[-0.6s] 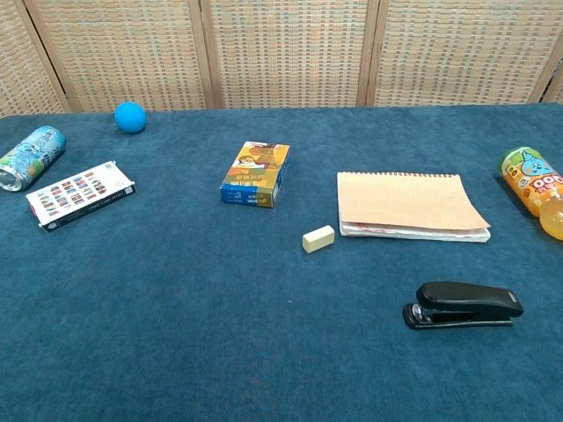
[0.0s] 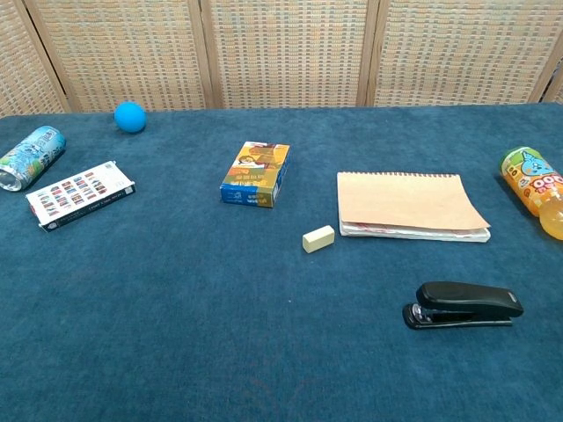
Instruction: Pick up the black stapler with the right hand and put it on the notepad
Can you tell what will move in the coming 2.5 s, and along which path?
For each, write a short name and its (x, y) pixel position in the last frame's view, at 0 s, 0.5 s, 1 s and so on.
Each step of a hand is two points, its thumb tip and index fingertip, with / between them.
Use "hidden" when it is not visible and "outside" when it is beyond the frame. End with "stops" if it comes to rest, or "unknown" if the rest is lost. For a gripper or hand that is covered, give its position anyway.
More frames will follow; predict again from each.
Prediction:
black stapler: (464, 305) (464, 305) (462, 305) (442, 251) (383, 164) (378, 188)
right robot hand: outside (528, 345)/(449, 254) (493, 318)/(470, 286) (473, 268)/(456, 233) (407, 177)/(393, 148) (412, 202)/(373, 146)

